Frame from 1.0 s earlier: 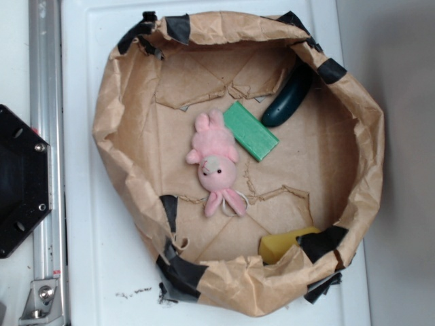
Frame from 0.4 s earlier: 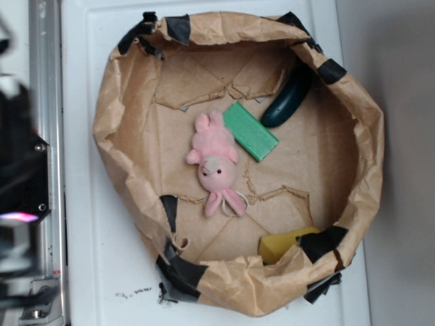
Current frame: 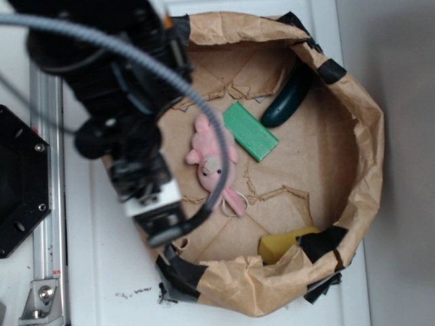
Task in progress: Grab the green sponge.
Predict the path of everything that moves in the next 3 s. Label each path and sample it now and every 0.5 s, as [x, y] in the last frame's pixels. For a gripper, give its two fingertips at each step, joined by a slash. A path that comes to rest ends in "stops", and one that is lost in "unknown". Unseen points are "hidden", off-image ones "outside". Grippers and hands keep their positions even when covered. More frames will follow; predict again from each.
black robot gripper: [125, 181]/[163, 162] [212, 160]/[249, 147] [254, 188]/[297, 176] [268, 222]/[316, 209] [280, 231]/[327, 219] [289, 235]/[331, 225] [285, 249]/[328, 240]

